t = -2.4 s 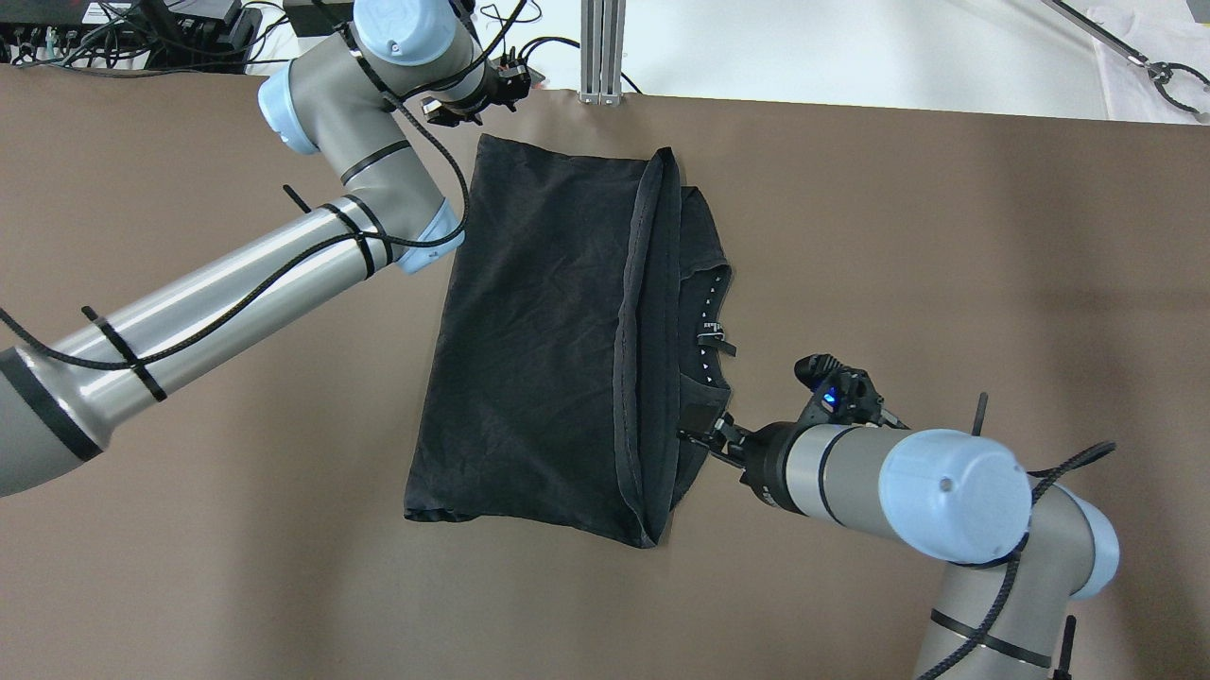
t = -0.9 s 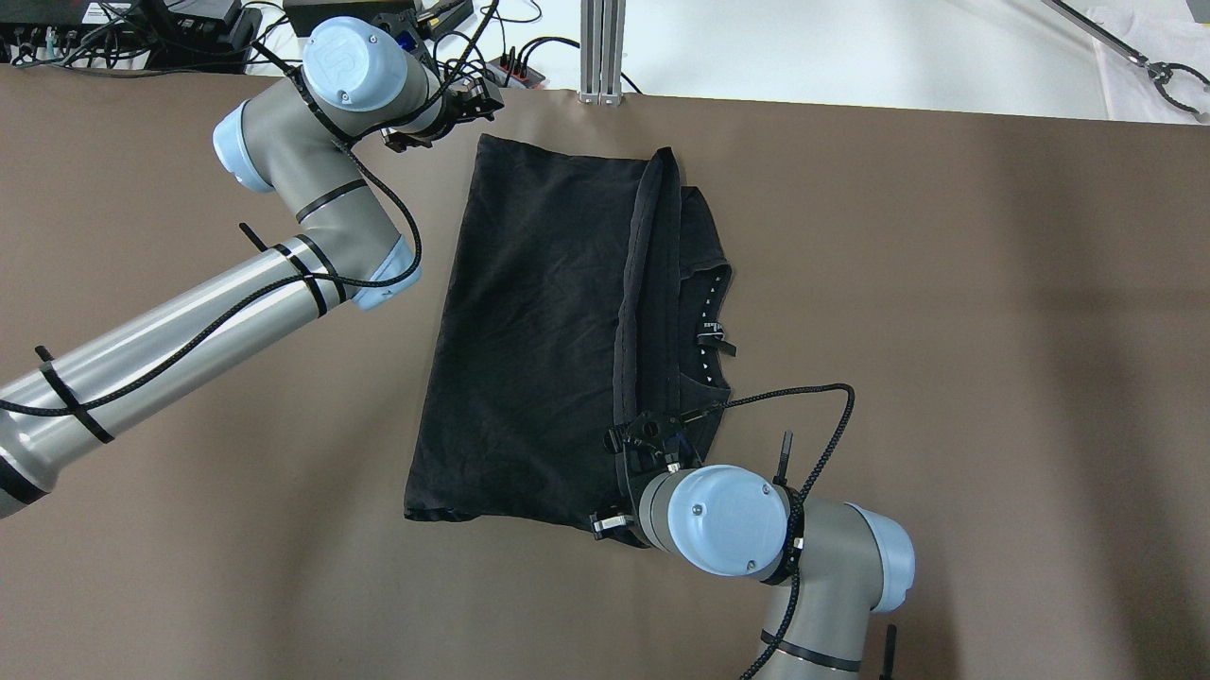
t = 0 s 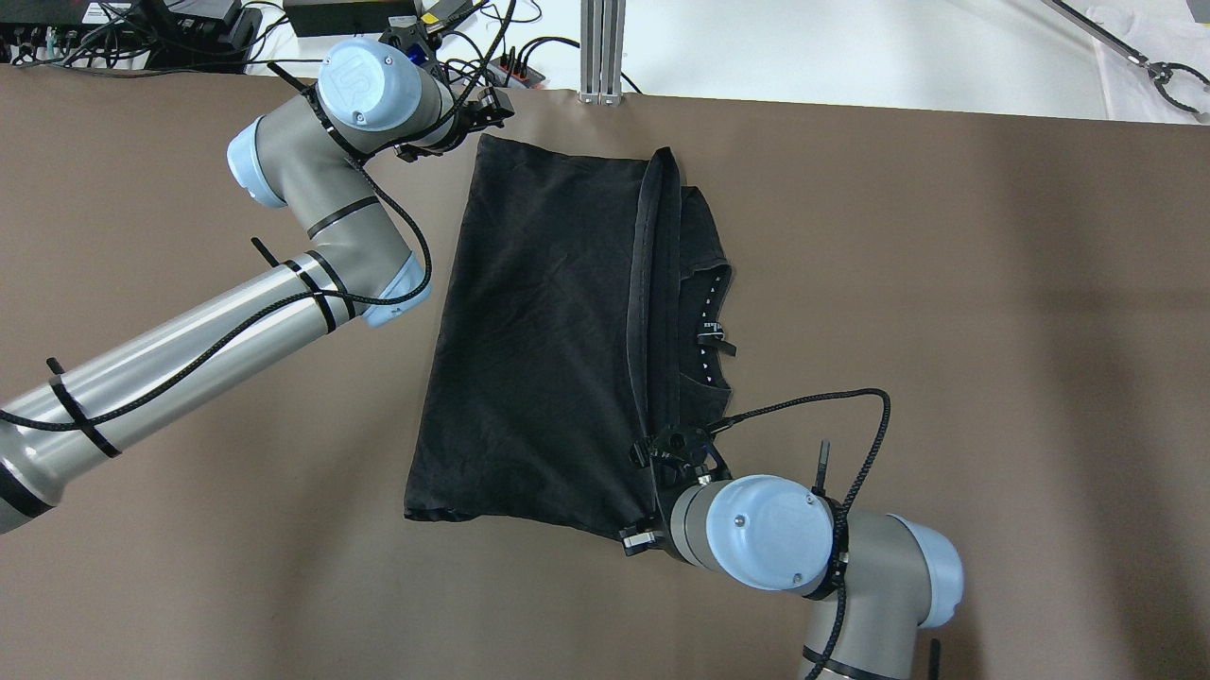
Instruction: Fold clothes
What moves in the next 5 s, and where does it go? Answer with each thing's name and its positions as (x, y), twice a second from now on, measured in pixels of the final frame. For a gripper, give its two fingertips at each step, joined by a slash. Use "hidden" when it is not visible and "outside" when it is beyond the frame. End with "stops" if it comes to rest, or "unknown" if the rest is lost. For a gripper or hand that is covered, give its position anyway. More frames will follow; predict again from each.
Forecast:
black T-shirt: (571, 342) (593, 370) (616, 400) (616, 400) (616, 400) (616, 400) (616, 400) (616, 400) (621, 401) (626, 402) (635, 402)
robot's left gripper: (442, 149)/(498, 123) (444, 156)/(499, 129) (443, 163)/(499, 137) (443, 162)/(499, 136) (442, 164)/(498, 138) (439, 167)/(495, 141) (439, 170)/(495, 143) (439, 170)/(494, 143) (440, 173)/(495, 145) (447, 178)/(502, 150) (447, 180)/(501, 151)
robot's right gripper: (667, 521)/(668, 521) (743, 562)/(744, 562) (750, 583)/(775, 577) (692, 538)/(759, 520) (690, 498)/(753, 476) (720, 472)/(780, 447) (773, 452)/(831, 422) (711, 422)/(774, 400) (680, 423)/(741, 403) (710, 431)/(769, 409) (758, 400)/(816, 373)

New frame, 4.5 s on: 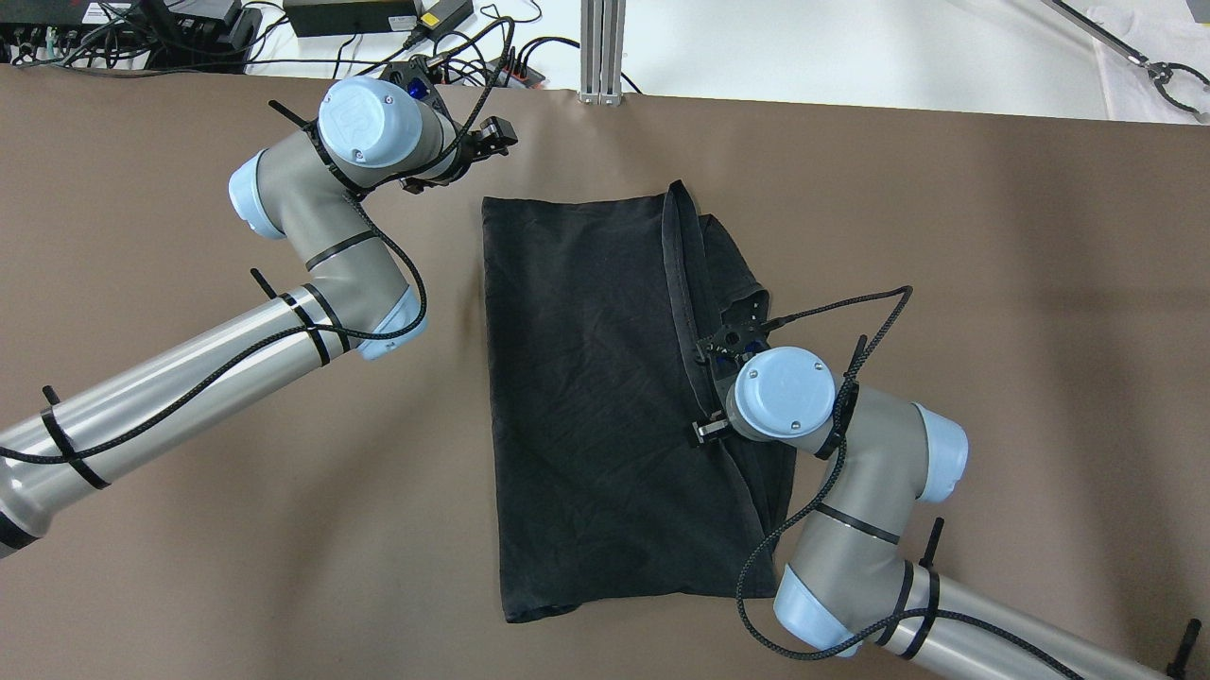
robot's right gripper: (711, 430)/(770, 408) (760, 399)/(817, 373) (746, 354)/(804, 328) (703, 324)/(760, 303) (741, 282)/(797, 259) (701, 252)/(759, 236) (724, 257)/(780, 243) (738, 271)/(801, 275) (732, 407)/(792, 440) (736, 491)/(785, 536) (745, 525)/(784, 562)

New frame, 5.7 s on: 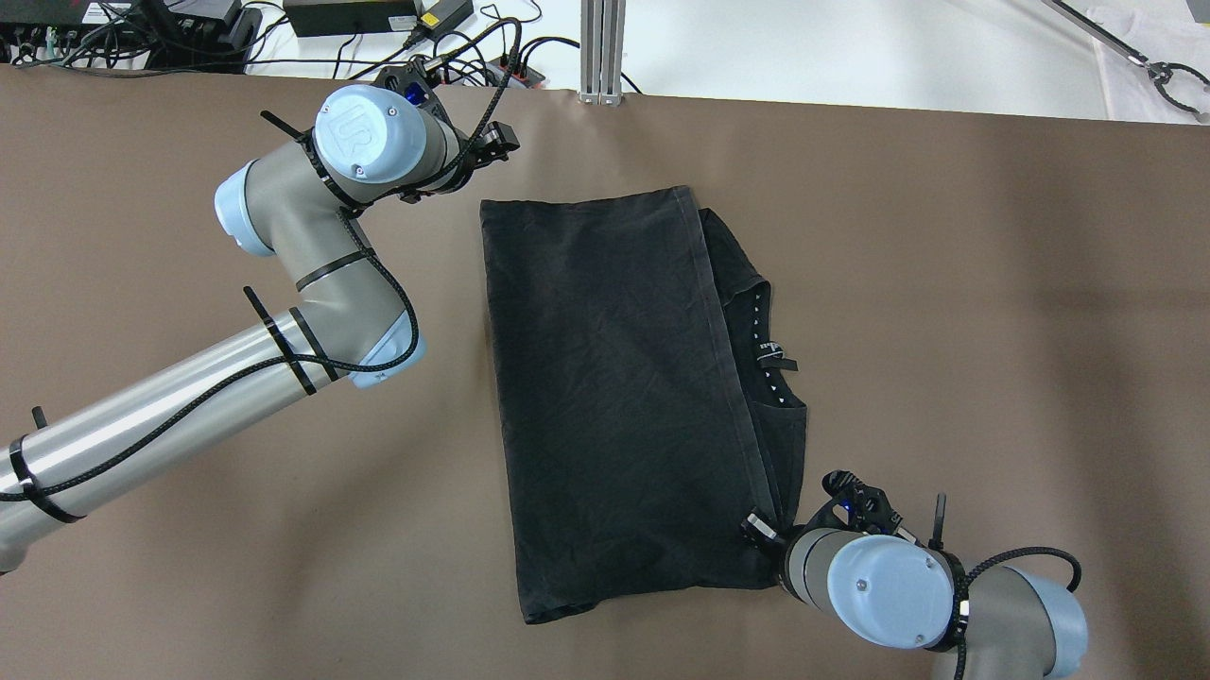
black T-shirt: (635, 402) (637, 407) (636, 427) (630, 438) (630, 438) (630, 438) (630, 438) (628, 447) (626, 405) (624, 363) (618, 324)
robot's left gripper: (444, 185)/(501, 154) (450, 193)/(507, 162) (432, 220)/(490, 189) (411, 417)/(471, 381) (439, 598)/(497, 563) (452, 624)/(491, 600) (470, 620)/(484, 611) (476, 632)/(476, 632) (488, 488)/(489, 487) (491, 299)/(492, 299) (525, 210)/(525, 210)
robot's right gripper: (755, 534)/(785, 562) (762, 543)/(767, 548) (740, 582)/(745, 587) (719, 611)/(723, 616) (718, 610)/(723, 616) (718, 611)/(722, 617) (718, 612)/(723, 618) (717, 608)/(722, 614) (729, 505)/(733, 511) (719, 366)/(722, 372) (729, 305)/(732, 311)

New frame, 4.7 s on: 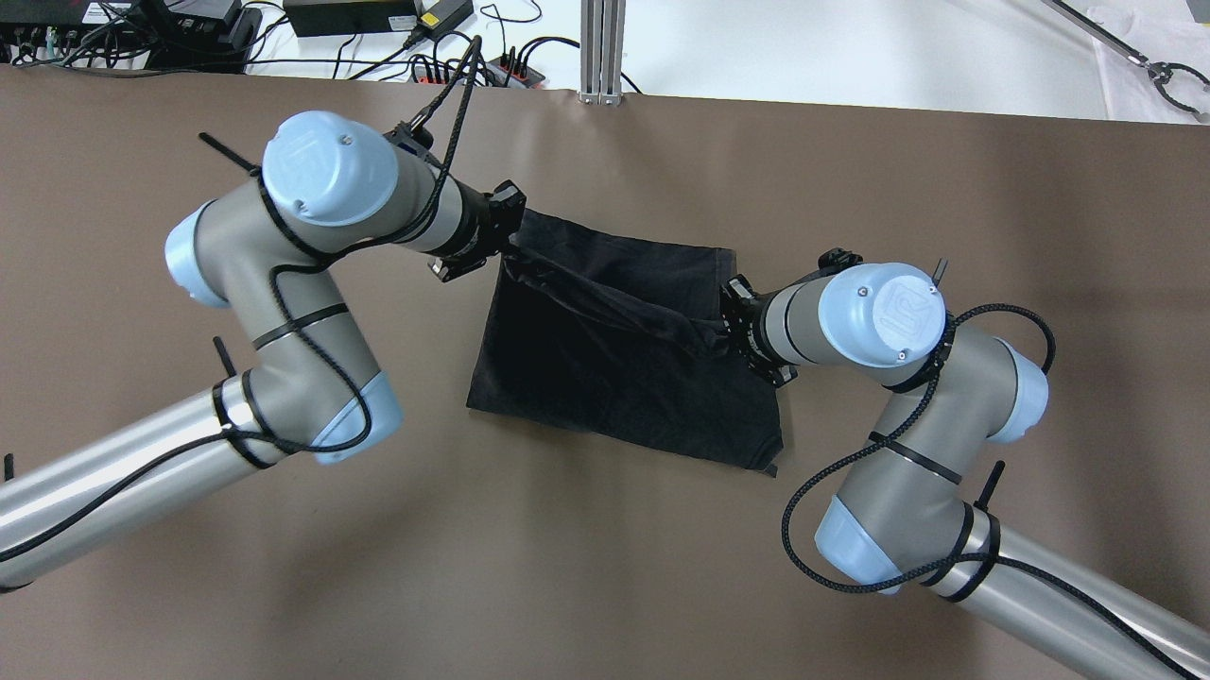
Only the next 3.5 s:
black T-shirt: (624, 342) (613, 308) stops
robot's left gripper: (507, 252)/(508, 252) (515, 186)/(517, 185) (492, 180)/(525, 153) (472, 166)/(525, 132) (285, 137)/(354, 136) outside/(55, 144) outside outside
robot's right gripper: (726, 331)/(729, 337) (732, 259)/(738, 271) (728, 193)/(757, 247) (756, 223)/(803, 260) (931, 244)/(993, 236) (1181, 239)/outside outside outside

